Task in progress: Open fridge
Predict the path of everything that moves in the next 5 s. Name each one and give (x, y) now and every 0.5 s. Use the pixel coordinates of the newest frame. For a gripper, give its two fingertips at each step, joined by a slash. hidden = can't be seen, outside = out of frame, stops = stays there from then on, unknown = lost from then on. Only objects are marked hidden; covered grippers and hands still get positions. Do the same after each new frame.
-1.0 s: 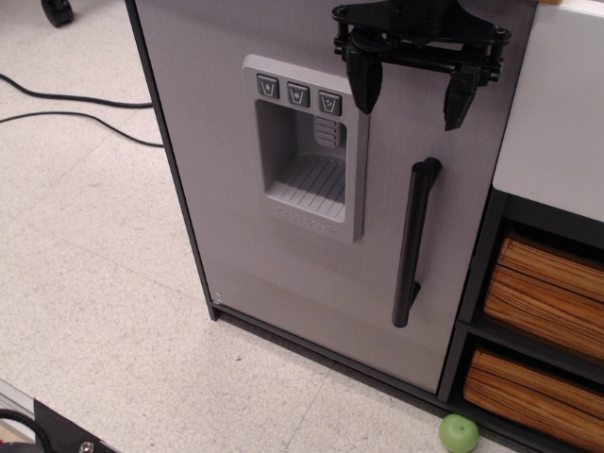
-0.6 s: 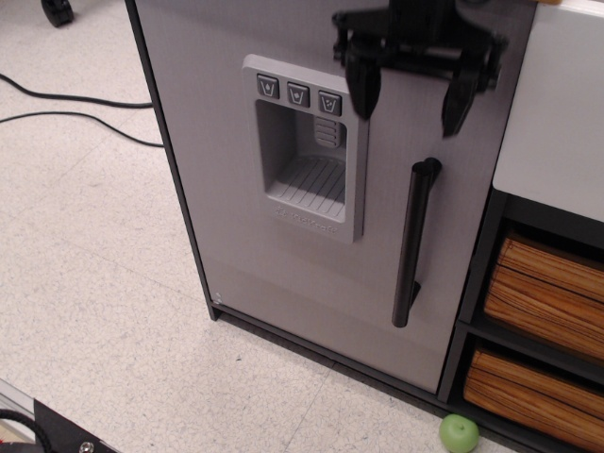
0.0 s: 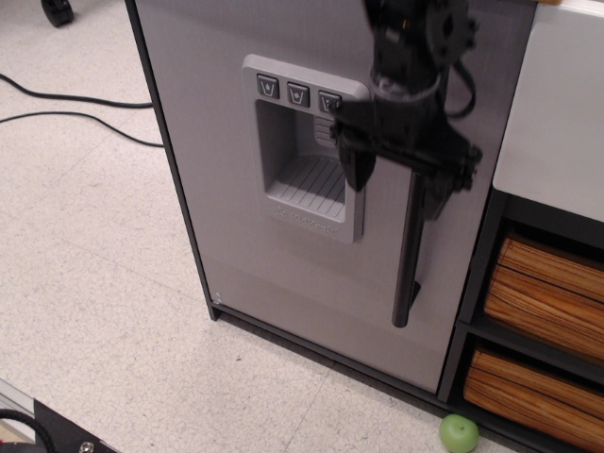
gray toy fridge door with black handle: (327, 173) (327, 173) (327, 173) (324, 178) (309, 193) (306, 194) (306, 194) (306, 194) (306, 194) (306, 194) (294, 200)
black robot gripper: (358, 191)/(429, 219) (382, 198)/(450, 225) (402, 182)/(457, 201) (395, 194)/(422, 205) (351, 232)/(377, 243) (314, 214)/(347, 229) (319, 251)/(383, 285) (397, 301)/(471, 350) (467, 303)/(542, 348) (484, 275)/(560, 316) (446, 258)/(517, 294)

